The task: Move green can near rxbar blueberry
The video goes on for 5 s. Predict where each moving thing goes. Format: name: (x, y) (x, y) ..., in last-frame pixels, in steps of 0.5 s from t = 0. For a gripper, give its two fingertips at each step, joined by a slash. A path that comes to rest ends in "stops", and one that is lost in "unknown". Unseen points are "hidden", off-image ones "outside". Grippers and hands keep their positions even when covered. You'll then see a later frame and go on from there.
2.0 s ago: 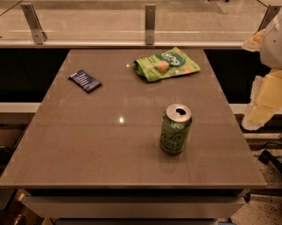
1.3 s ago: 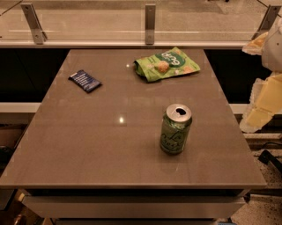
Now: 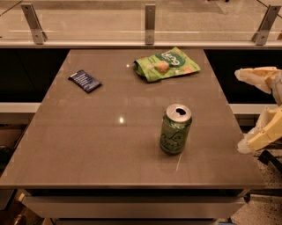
white gripper with yellow fingers: (236, 74)/(240, 148) (230, 77)/(231, 149) (223, 77)/(222, 147) (215, 77)/(215, 145) (206, 80)/(208, 148) (196, 85)/(200, 153) (189, 91)/(192, 160) (185, 97)/(186, 161) (182, 102)/(180, 151) (179, 107)/(174, 141) (177, 108)/(171, 137)

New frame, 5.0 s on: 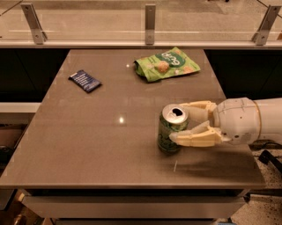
green soda can: (172, 129) (169, 125) (159, 112) (149, 102) (139, 93) (131, 88) (124, 86) (120, 84) (116, 82) (111, 81) (107, 80)
white gripper with yellow fingers: (177, 108)/(171, 137) (174, 104)/(167, 132) (163, 92)/(156, 119) (153, 82)/(144, 107) (144, 74)/(133, 97) (136, 69)/(125, 90) (129, 68)/(119, 87) (125, 67)/(114, 85) (120, 65)/(110, 82) (116, 65)/(105, 81) (111, 64)/(100, 80)

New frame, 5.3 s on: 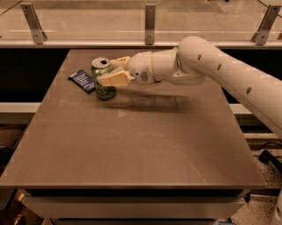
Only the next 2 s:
white gripper with yellow fingers: (108, 64)/(97, 80) (108, 64)/(98, 80) (108, 64)/(97, 80) (107, 64)/(96, 83) (107, 62)/(94, 92)

